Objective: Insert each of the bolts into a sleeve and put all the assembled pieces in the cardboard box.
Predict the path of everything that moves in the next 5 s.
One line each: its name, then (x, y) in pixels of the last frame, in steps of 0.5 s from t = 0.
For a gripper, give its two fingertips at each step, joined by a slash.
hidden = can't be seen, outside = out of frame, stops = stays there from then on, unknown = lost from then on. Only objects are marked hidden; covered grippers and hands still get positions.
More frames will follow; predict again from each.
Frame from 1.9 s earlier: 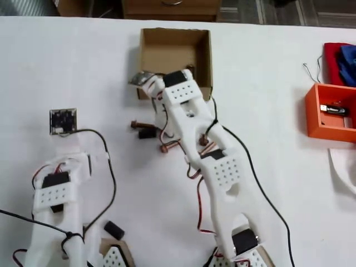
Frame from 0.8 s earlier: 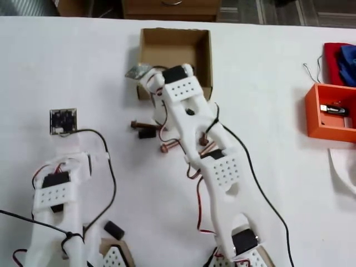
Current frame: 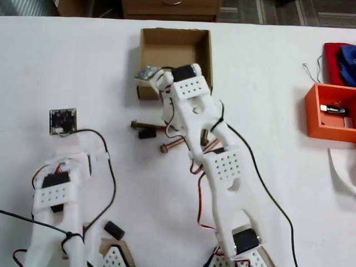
copper bolt: (177, 143) (177, 143) (177, 143) (177, 143) (177, 143) (177, 143) (177, 143) (177, 143) (177, 143) (177, 143) (157, 138)
left gripper: (71, 149)/(78, 149) (71, 149)/(78, 149) (71, 149)/(78, 149) (71, 149)/(78, 149) (71, 149)/(78, 149) (71, 149)/(78, 149) (100, 139)/(108, 145) (146, 129)/(154, 141) (170, 131)/(177, 143) (170, 137)/(176, 146) (153, 136)/(157, 141)
right gripper: (176, 121)/(189, 112) (179, 120)/(188, 113) (180, 120)/(189, 114) (182, 121)/(191, 114) (184, 115)/(193, 109) (191, 86)/(201, 81) (231, 90)/(242, 86) (273, 118)/(285, 115) (281, 138)/(293, 136) stops

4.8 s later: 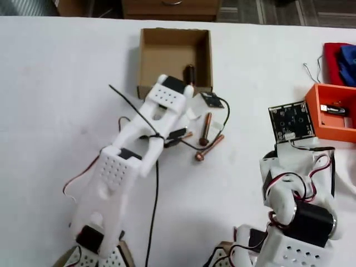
copper bolt: (176, 142) (130, 132) (94, 124) (99, 125) (104, 126) (106, 121) (107, 111) stops
left gripper: (171, 140)/(175, 145) (126, 131)/(130, 136) (90, 124)/(95, 130) (93, 124)/(97, 131) (96, 124)/(99, 133) (96, 117)/(98, 128) (95, 105)/(95, 119) (85, 107)/(100, 101) (86, 109)/(98, 90) (88, 113)/(99, 92) (89, 114)/(101, 95)
right gripper: (282, 139)/(295, 137) (280, 139)/(293, 137) (278, 139)/(291, 136) (277, 139)/(290, 137) (277, 139)/(290, 137) (276, 139)/(289, 137) (276, 139)/(289, 137) (269, 137)/(282, 134) (267, 133)/(279, 130) stops

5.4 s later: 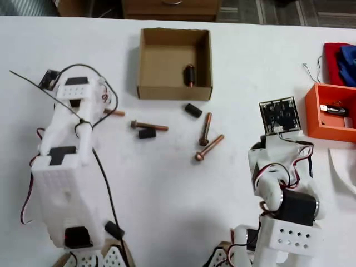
copper bolt: (107, 111) (106, 116) (87, 112) hidden (93, 123) (95, 124) (98, 125) (100, 126) (101, 126) (101, 126) hidden
left gripper: (92, 115)/(103, 100) (96, 116)/(103, 110) (83, 103)/(92, 102) (89, 113)/(97, 115) (90, 114)/(98, 118) (92, 115)/(100, 119) (95, 116)/(102, 119) (98, 117)/(105, 120) (99, 117)/(106, 120) (99, 117)/(106, 120) (96, 111)/(103, 114)
right gripper: (268, 132)/(280, 130) (268, 132)/(280, 130) (268, 132)/(280, 130) (268, 132)/(280, 130) (268, 132)/(280, 130) (268, 132)/(280, 130) (268, 132)/(280, 130) (268, 132)/(280, 130) (268, 132)/(280, 130) (268, 132)/(280, 130) (261, 128)/(273, 126)

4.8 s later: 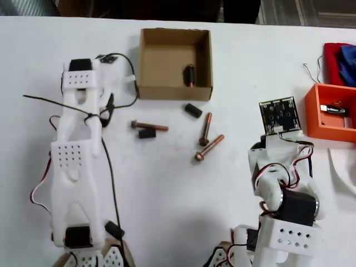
copper bolt: hidden hidden (93, 87) (124, 66) (155, 45) (175, 40) (185, 45) (189, 45) (193, 48) (200, 55) (200, 71)
black sleeve: hidden hidden (240, 111) (223, 103) (206, 96) (198, 94) (200, 92) (202, 91) (202, 91) hidden hidden
left gripper: (100, 117)/(106, 120) (90, 104)/(98, 105) (88, 89)/(98, 89) (119, 67)/(130, 69) (149, 45)/(162, 48) (168, 39)/(182, 43) (178, 44)/(192, 48) (182, 44)/(195, 48) (186, 46)/(199, 51) (194, 53)/(205, 58) (194, 70)/(205, 75)
right gripper: (268, 132)/(280, 130) (250, 123)/(263, 120) (233, 114)/(246, 111) (216, 107)/(229, 104) (200, 99)/(212, 96) (192, 96)/(205, 93) (194, 94)/(207, 92) stops

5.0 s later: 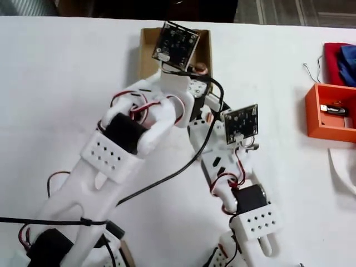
copper bolt: (200, 71) (198, 77) (199, 82) (199, 91) (205, 90) (198, 71) (192, 53) (185, 40) (180, 48) (175, 57) (175, 61)
left gripper: (194, 70)/(205, 75) (192, 75)/(204, 80) (193, 79)/(205, 85) (191, 88)/(202, 95) (138, 52)/(157, 63) (115, 90)/(130, 97) (93, 128)/(103, 132) (75, 159)/(82, 159) stops
right gripper: (195, 93)/(207, 92) (194, 93)/(206, 92) (195, 93)/(207, 92) (195, 93)/(208, 92) (197, 94)/(211, 93) (192, 75)/(204, 74) (187, 56)/(198, 55) (181, 43)/(191, 41) (176, 51)/(186, 50) (171, 60)/(181, 58) (172, 63)/(182, 62)

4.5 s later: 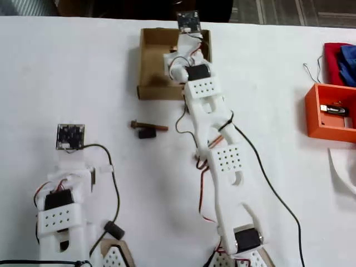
copper bolt: (175, 57) (175, 61) (176, 66) (177, 70) (177, 72) (177, 73) (177, 75) (180, 75) (180, 75) hidden hidden
right gripper: (171, 60)/(181, 58) (172, 63)/(182, 62) (172, 67)/(182, 66) (173, 70)/(183, 70) (174, 65)/(187, 64) (176, 59)/(190, 57) (177, 53)/(194, 51) (184, 51)/(200, 47) (177, 57)/(192, 50) (187, 109)/(201, 98) (189, 114)/(202, 103)

